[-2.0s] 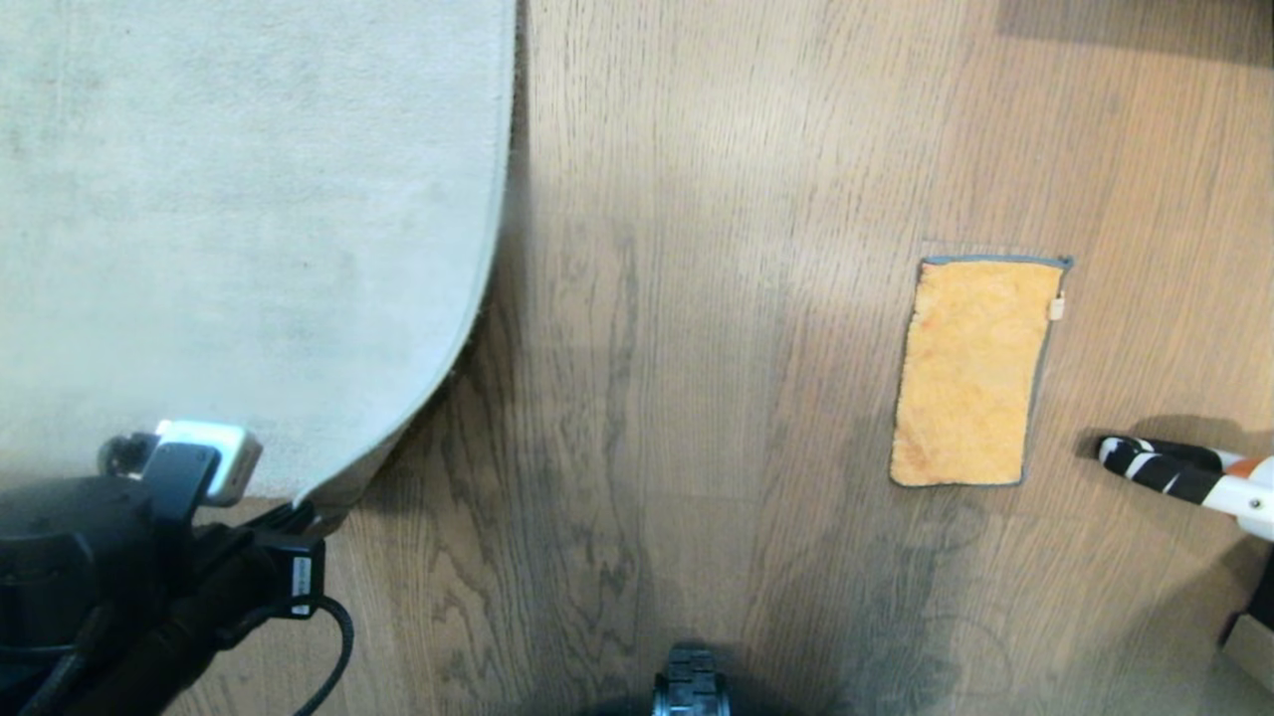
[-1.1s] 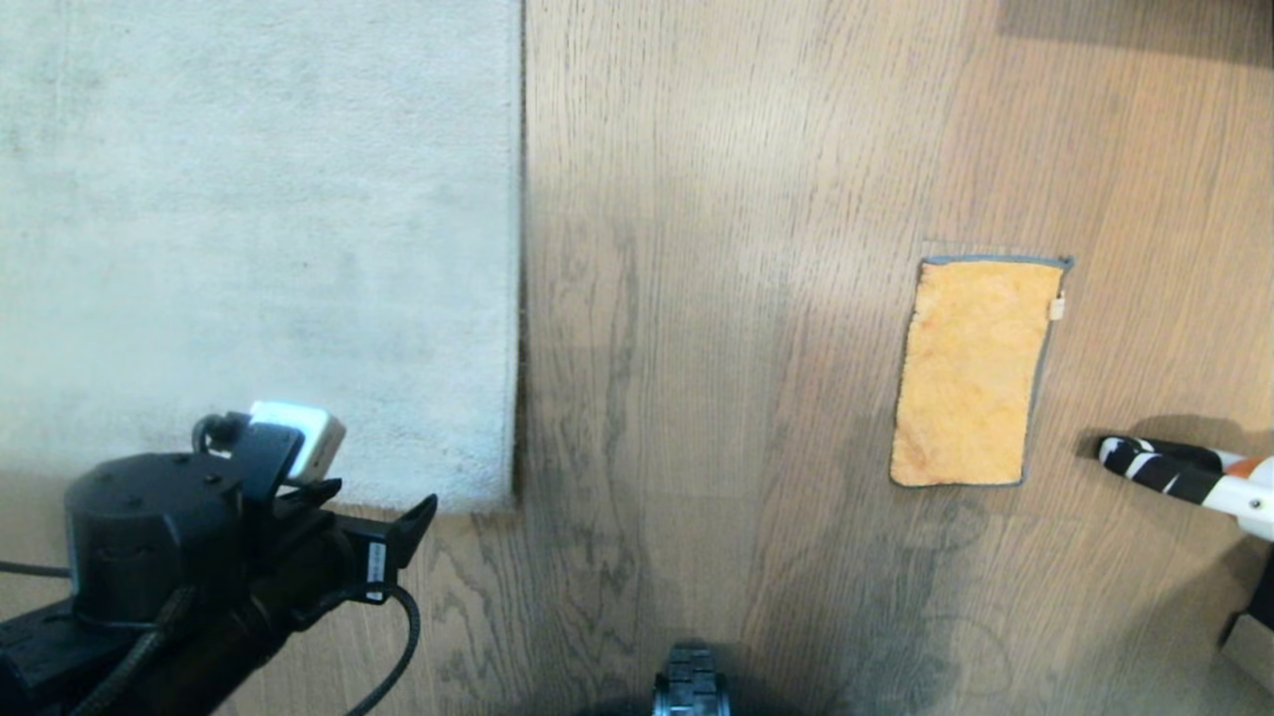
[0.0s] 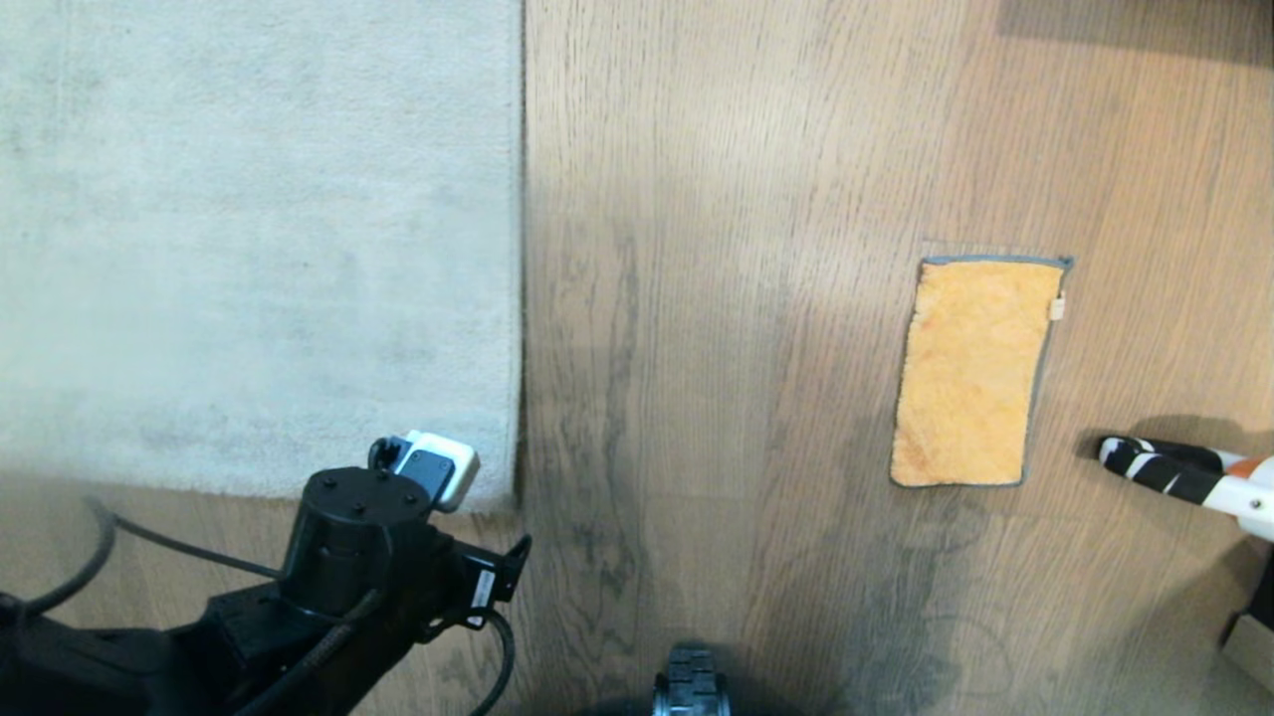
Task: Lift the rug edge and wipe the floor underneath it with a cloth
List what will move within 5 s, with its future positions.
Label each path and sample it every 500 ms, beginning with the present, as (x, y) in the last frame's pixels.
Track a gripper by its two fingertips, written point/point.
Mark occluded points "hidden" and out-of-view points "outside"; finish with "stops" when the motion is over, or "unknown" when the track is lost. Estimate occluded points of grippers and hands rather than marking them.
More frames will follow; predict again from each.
light grey rug: (259, 251) (259, 251) (259, 251) (258, 251) (258, 251) (257, 251) (256, 251) (253, 251) (245, 248) (237, 243) (235, 239)
robot's left gripper: (431, 512)/(530, 543) (427, 502)/(523, 527) (417, 486)/(511, 505) (431, 467)/(521, 482) (410, 464)/(502, 481) (398, 459)/(488, 482) (381, 457)/(472, 481) (344, 461)/(440, 483) (299, 464)/(405, 482) (265, 475)/(379, 489) (259, 467)/(375, 479)

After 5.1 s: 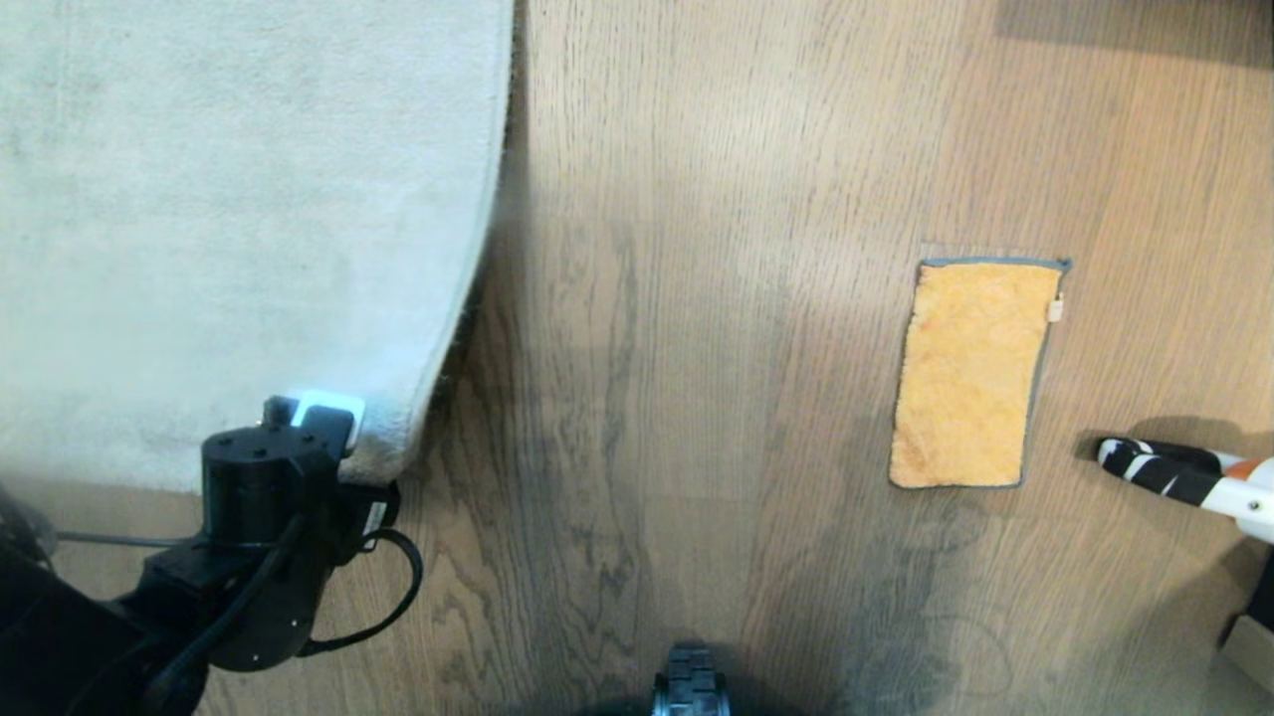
light grey rug: (235, 239) (229, 235) (223, 229) (208, 208) (174, 187) (144, 175) (135, 169) (129, 170) (136, 171) (152, 171) (153, 166)
robot's left gripper: (258, 469)/(375, 481) (270, 479)/(349, 487) (244, 472)/(318, 476) (196, 441)/(271, 439) (73, 427)/(166, 416) outside/(69, 435) outside/(30, 401) outside outside outside outside

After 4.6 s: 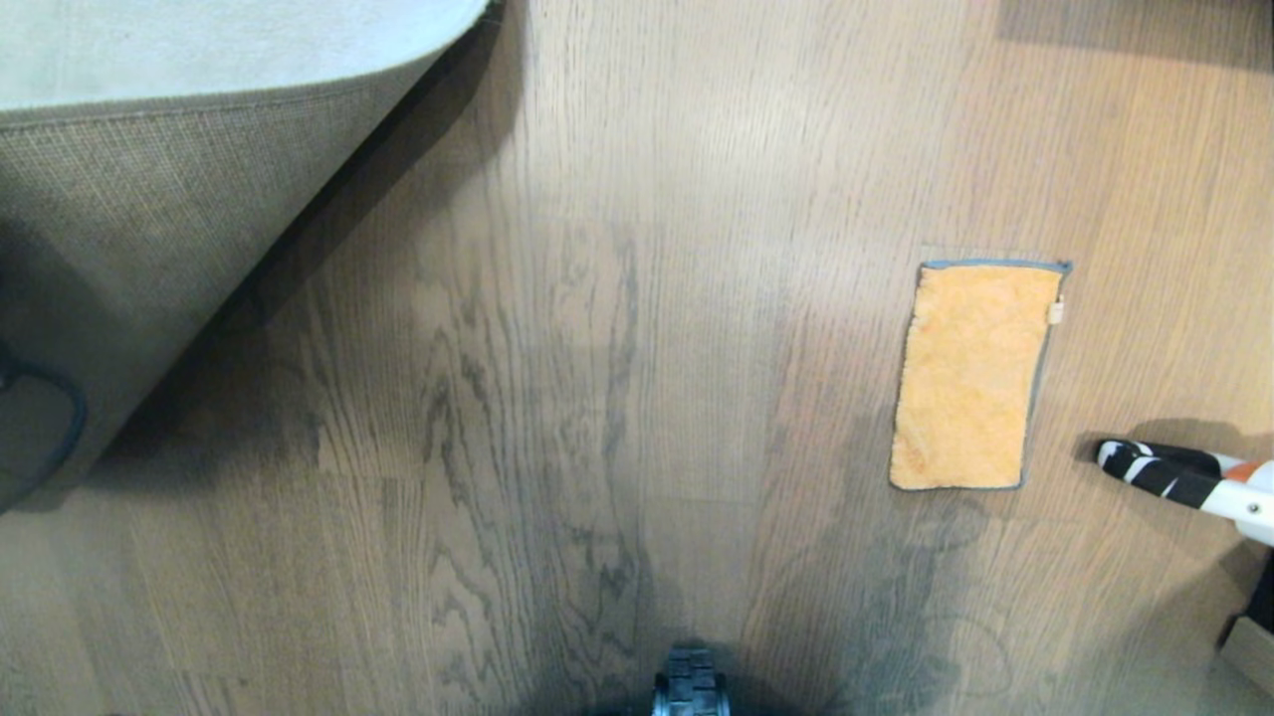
light grey rug: (155, 171) (152, 164) (146, 160) (140, 154) (141, 155) (142, 158) (145, 169) (153, 203) (159, 228) stops
orange cloth with grey trim: (975, 370) (975, 370) (975, 370) (975, 370) (975, 370) (975, 370) (991, 374) (1062, 375) (1112, 372) stops

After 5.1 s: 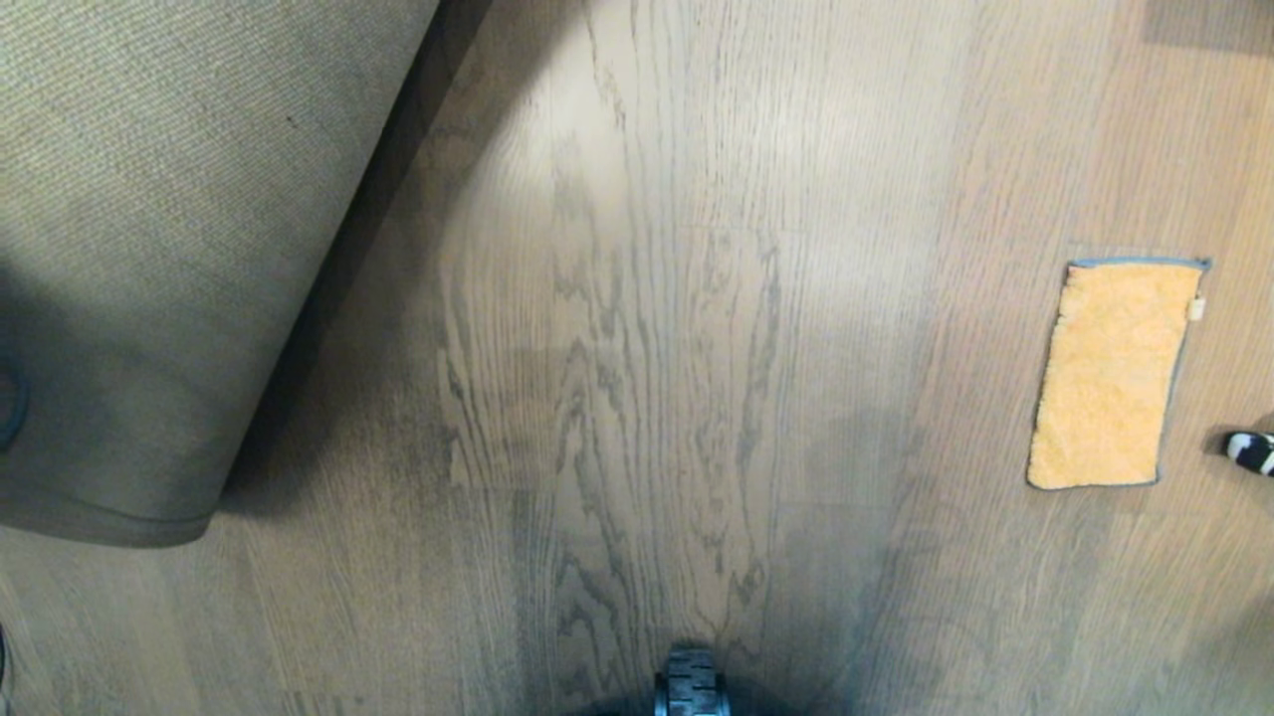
robot's left gripper: outside outside outside outside/(11, 300) outside/(30, 304) outside/(22, 307) outside/(28, 316) outside/(37, 330) stops
robot's right gripper: outside outside outside (1264, 697)/(1267, 696) (1185, 668)/(1188, 667) (1126, 603)/(1128, 603) (1086, 562)/(1091, 561) (1023, 501)/(1084, 493) (979, 499)/(1057, 488) (964, 474)/(1049, 463) (974, 451)/(1064, 443)

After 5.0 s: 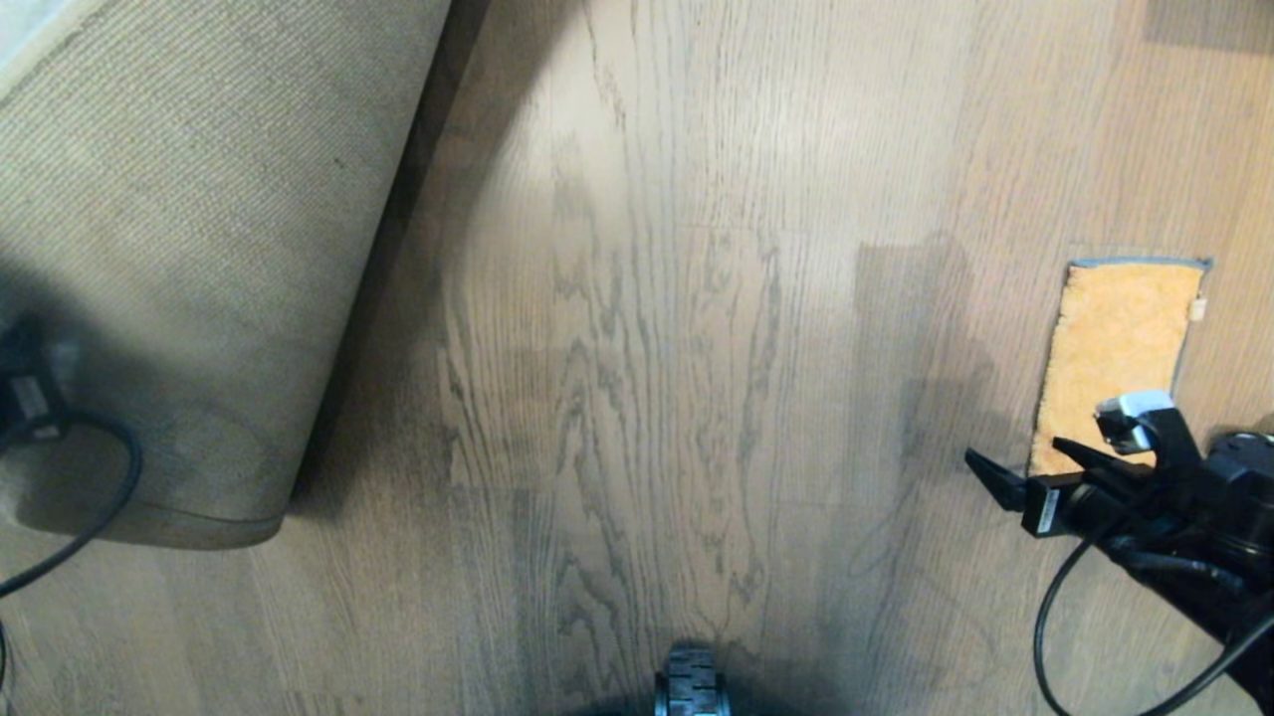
robot's left gripper: outside/(34, 340) outside/(37, 347) outside/(38, 350) outside/(41, 357) outside/(42, 360) outside/(41, 366) stops
robot's right gripper: (974, 451)/(1064, 443) (999, 432)/(1094, 427) (1010, 414)/(1107, 410) (1045, 399)/(1146, 400) (1039, 395)/(1138, 396) (1042, 389)/(1140, 391) (1047, 389)/(1145, 392) (1046, 393)/(1143, 396) (1061, 395)/(1134, 399) (1091, 395)/(1103, 396) (1098, 390)/(1102, 390)

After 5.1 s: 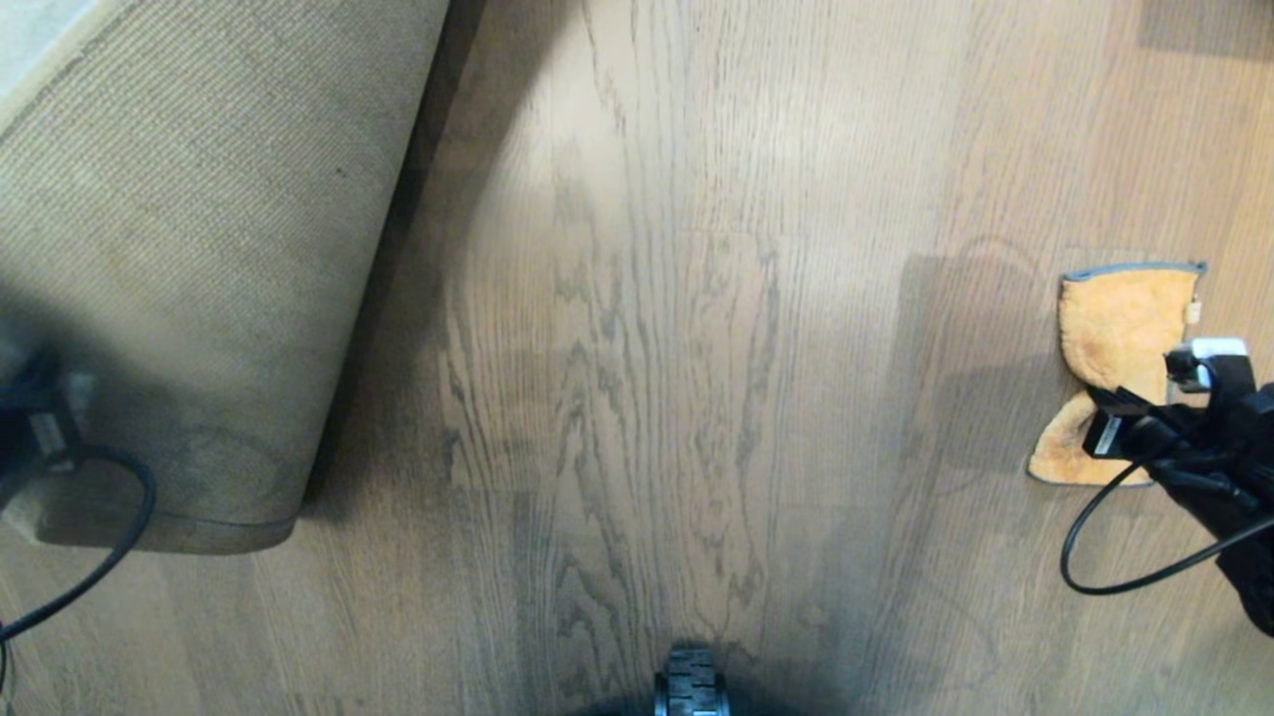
orange cloth with grey trim: (1119, 374) (1113, 373) (1105, 366) (1060, 366) (1024, 375) (962, 387) (935, 397) (952, 390) (981, 374) (994, 374) (995, 380)
robot's left gripper: outside/(49, 369) outside/(51, 368) outside/(52, 366) outside/(47, 361) outside/(38, 363) outside/(17, 377) outside/(12, 383) outside/(32, 387) stops
robot's right gripper: (1099, 389)/(1104, 389) (1116, 389)/(1121, 389) (1139, 393)/(1144, 393) (1115, 397)/(1121, 397) (1089, 409)/(1095, 408) (1019, 416)/(1024, 414) (987, 428)/(991, 426) (992, 424)/(996, 422) (1035, 402)/(1040, 401) (1052, 405)/(1057, 404) (1052, 408)/(1057, 407)

